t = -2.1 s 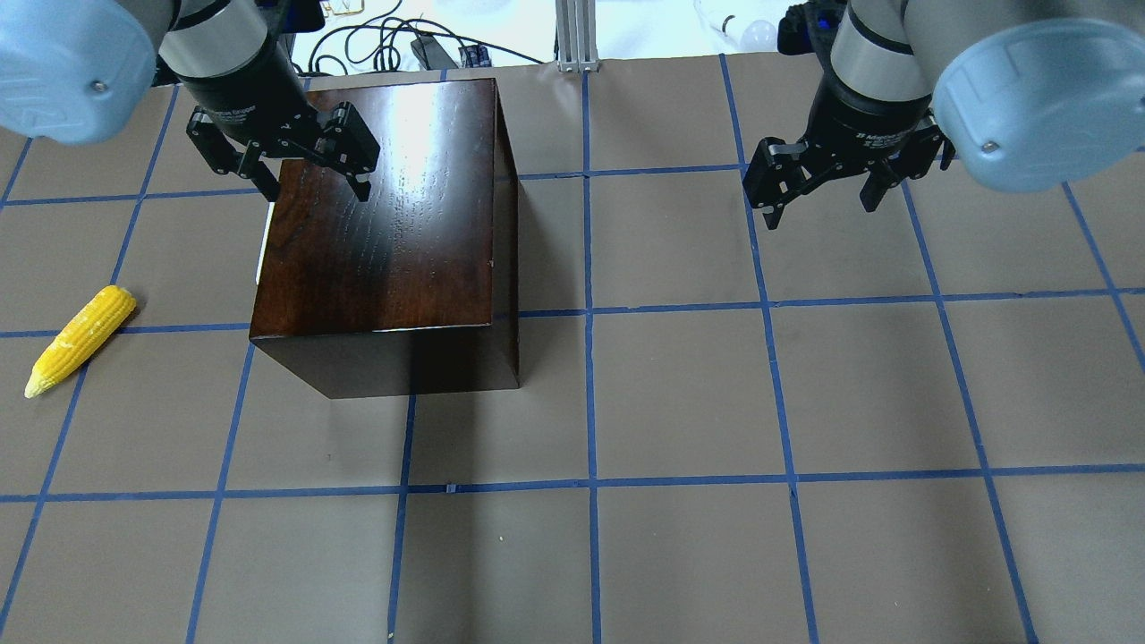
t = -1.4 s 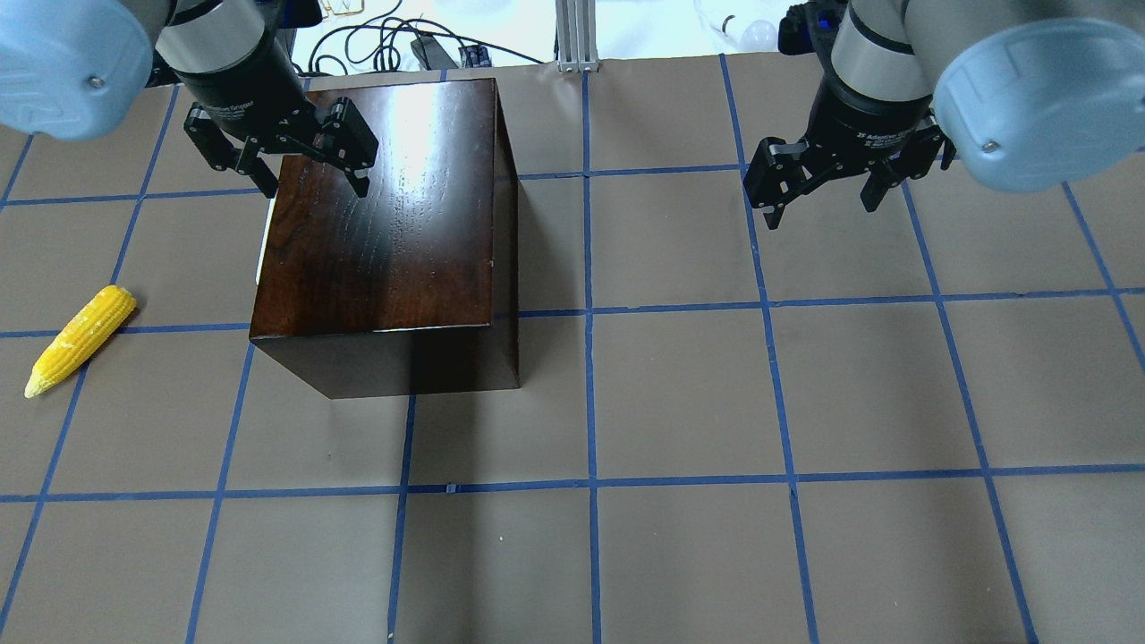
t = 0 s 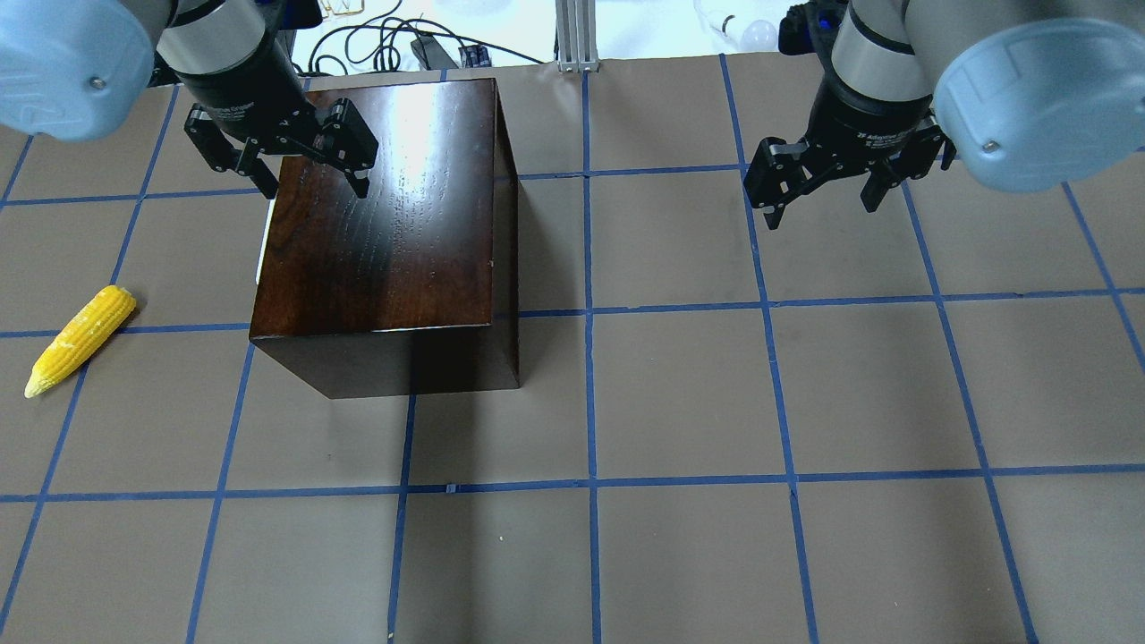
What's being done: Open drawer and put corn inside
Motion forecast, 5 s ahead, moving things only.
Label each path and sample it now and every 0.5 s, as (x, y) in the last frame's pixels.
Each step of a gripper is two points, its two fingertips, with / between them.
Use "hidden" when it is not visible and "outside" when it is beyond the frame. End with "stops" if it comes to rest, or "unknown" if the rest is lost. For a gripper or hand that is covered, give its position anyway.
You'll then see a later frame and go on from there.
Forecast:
robot's left gripper: (279, 192)/(362, 191) (232, 189)/(315, 181) (160, 174)/(242, 162) (92, 178)/(166, 175) (108, 196)/(171, 197) (132, 213)/(188, 210) (168, 218)/(223, 210) (206, 223)/(258, 213) (221, 228)/(272, 218) (227, 231)/(277, 221) (232, 234)/(282, 223)

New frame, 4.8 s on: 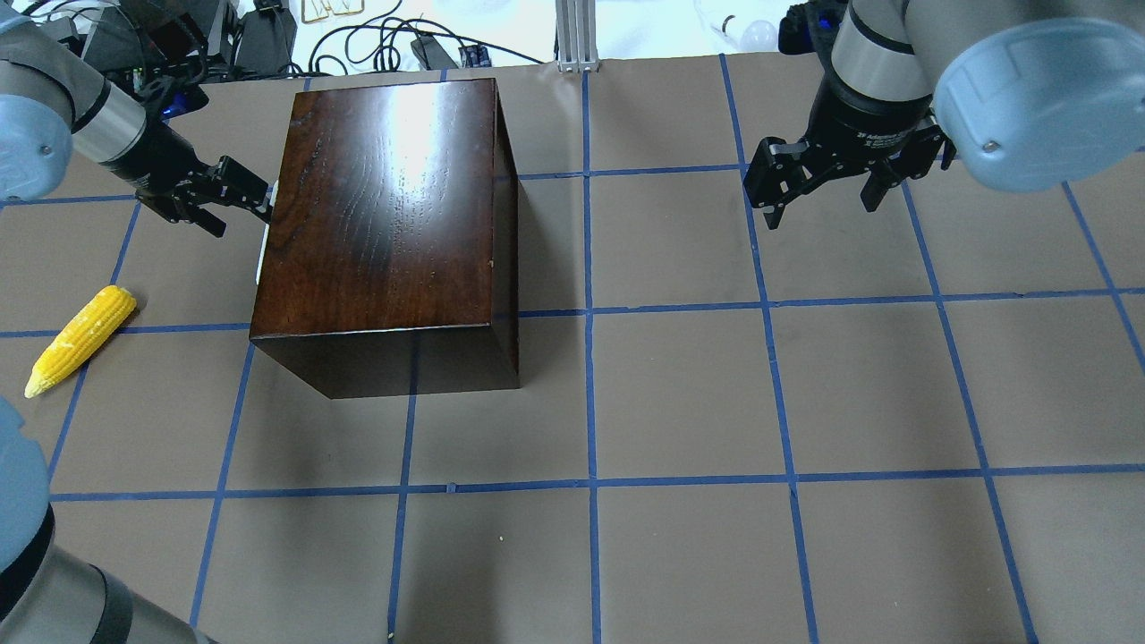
wooden drawer with white handle: (372, 234) (370, 234) (368, 234) (365, 234) (356, 234) (347, 234) (331, 234) (311, 234) (296, 234) (271, 236) (264, 236)
robot's left gripper: (229, 233)/(279, 223) (237, 235)/(285, 224) (235, 232)/(283, 221) (228, 227)/(276, 218) (218, 227)/(266, 219) (208, 229)/(255, 222) (193, 231)/(241, 225) (179, 227)/(227, 222) (168, 227)/(214, 224) (143, 228)/(189, 226) (136, 225)/(182, 223)

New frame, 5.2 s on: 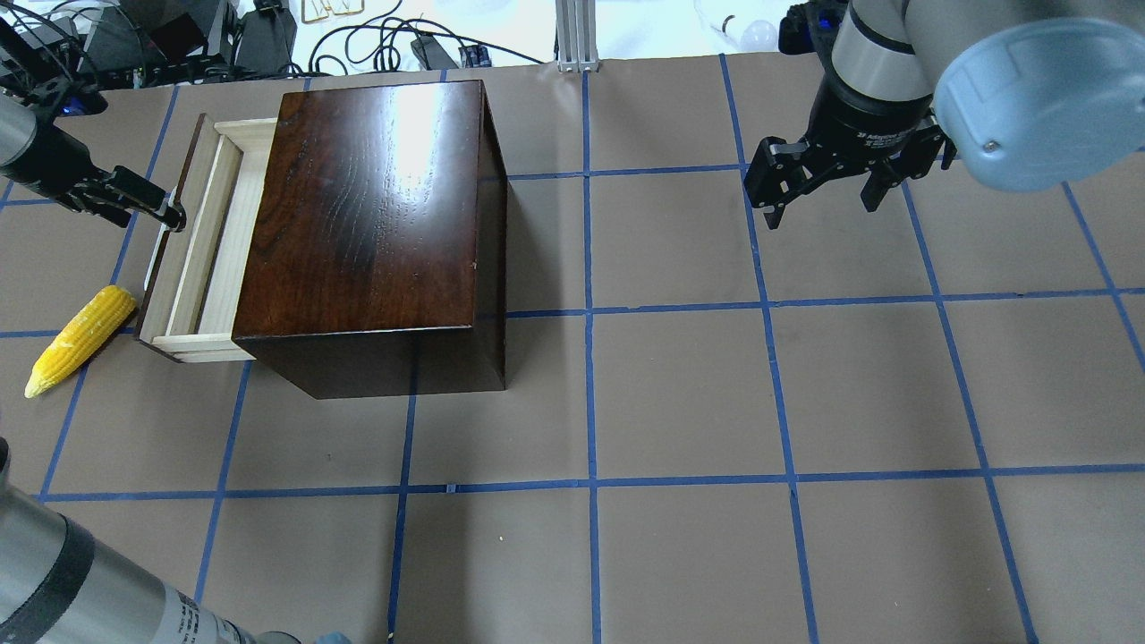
robot's left gripper: (131, 223)/(178, 222) (122, 223)/(169, 222) (115, 224)/(162, 223) (93, 216)/(143, 216) (43, 216)/(93, 226) (22, 235)/(62, 260) (20, 246)/(58, 282) (36, 270)/(71, 307) (47, 288)/(80, 323) (68, 301)/(98, 333) (80, 307)/(107, 338)

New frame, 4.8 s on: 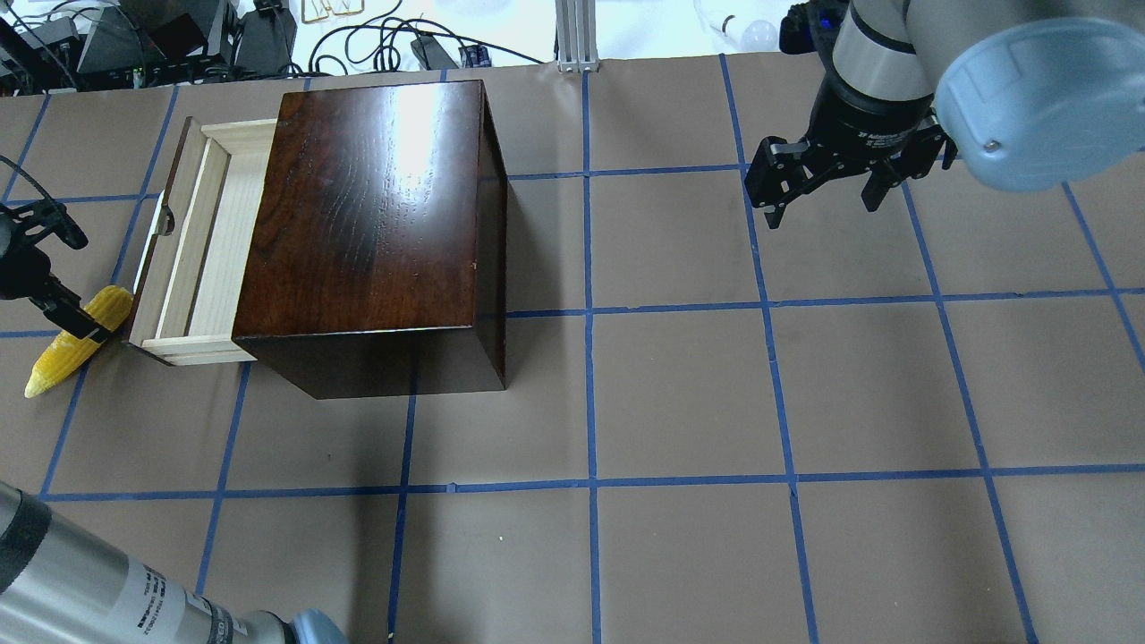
yellow corn cob: (82, 340) (82, 339) (78, 335) (54, 288) (29, 240) (72, 223) (136, 215) (192, 212) (205, 219) (214, 222) (225, 224)
robot's left gripper: (75, 305)/(104, 337) (87, 313)/(110, 337) (88, 311)/(102, 325) (50, 267)/(68, 282) (38, 225)/(52, 233) (53, 186)/(69, 191) (141, 170)/(159, 172) (192, 195)/(210, 194) (210, 202)/(226, 201) (223, 208)/(238, 207) (205, 203)/(253, 199)

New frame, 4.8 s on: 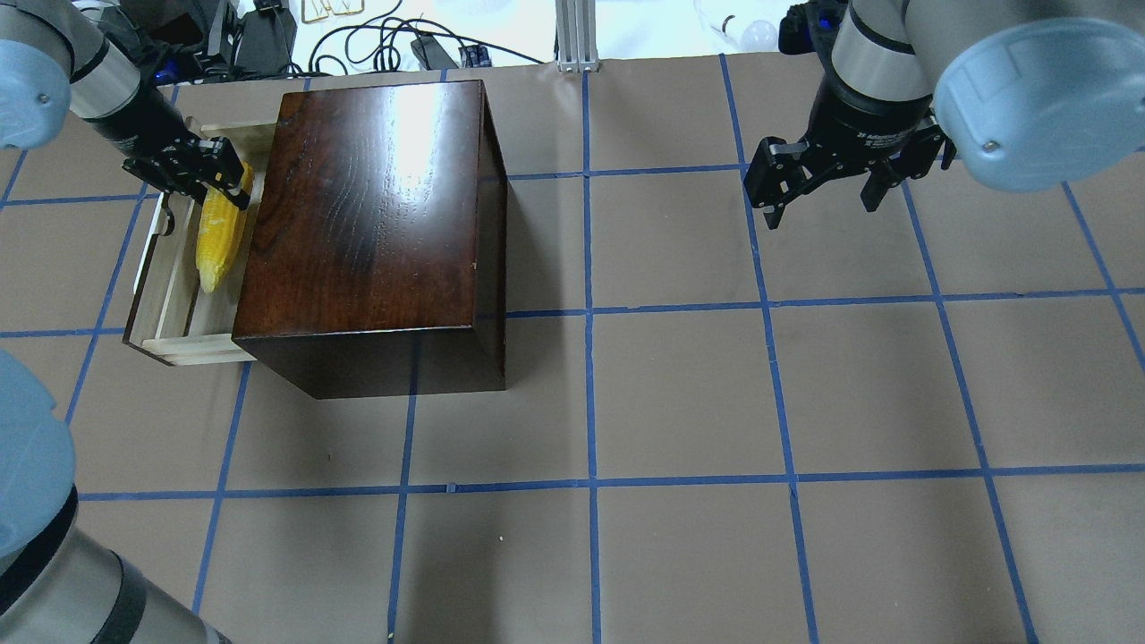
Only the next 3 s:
robot's left gripper: (217, 207)/(248, 204) (194, 193)/(253, 188) (180, 163)/(247, 160) (197, 137)/(273, 135) (240, 151)/(318, 151) (290, 177)/(370, 175) (296, 181)/(377, 179)

